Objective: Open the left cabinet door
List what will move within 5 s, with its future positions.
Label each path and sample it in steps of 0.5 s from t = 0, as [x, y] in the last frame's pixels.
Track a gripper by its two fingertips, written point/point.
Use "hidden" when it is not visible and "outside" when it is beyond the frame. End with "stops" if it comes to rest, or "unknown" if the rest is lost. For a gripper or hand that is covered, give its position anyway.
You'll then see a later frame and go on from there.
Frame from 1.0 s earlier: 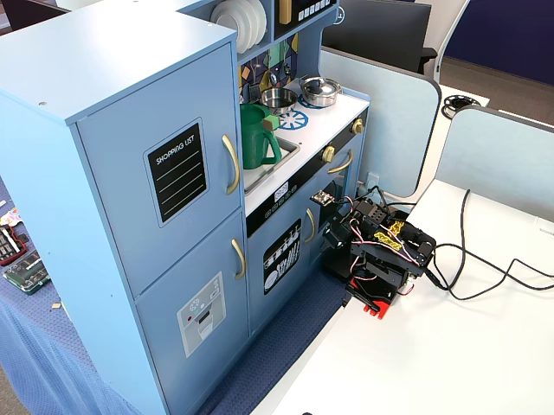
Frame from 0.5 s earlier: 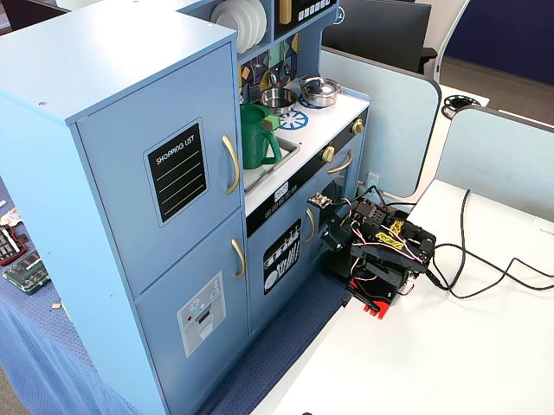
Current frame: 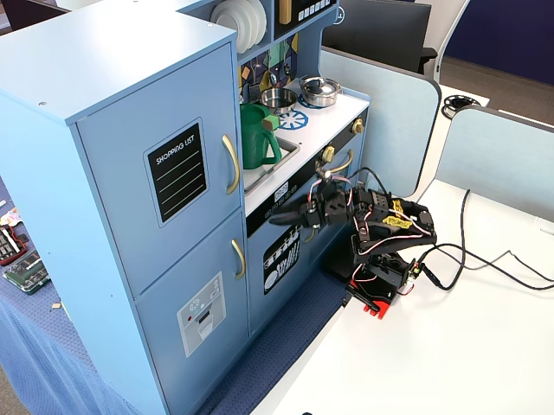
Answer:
blue cabinet door with shopping list: [169, 167] [169, 167] [171, 169] [180, 174] [188, 179] [189, 180] [196, 188] [203, 199] stops
gripper: [274, 215]/[273, 217] [249, 164]/[248, 174] [234, 169]/[234, 181] [254, 181]/[259, 193] [285, 178]/[288, 189] [272, 168]/[270, 175] [267, 191]/[269, 197] [261, 190]/[262, 197] [292, 195]/[289, 197] [318, 235]/[318, 235] [331, 247]/[330, 248]

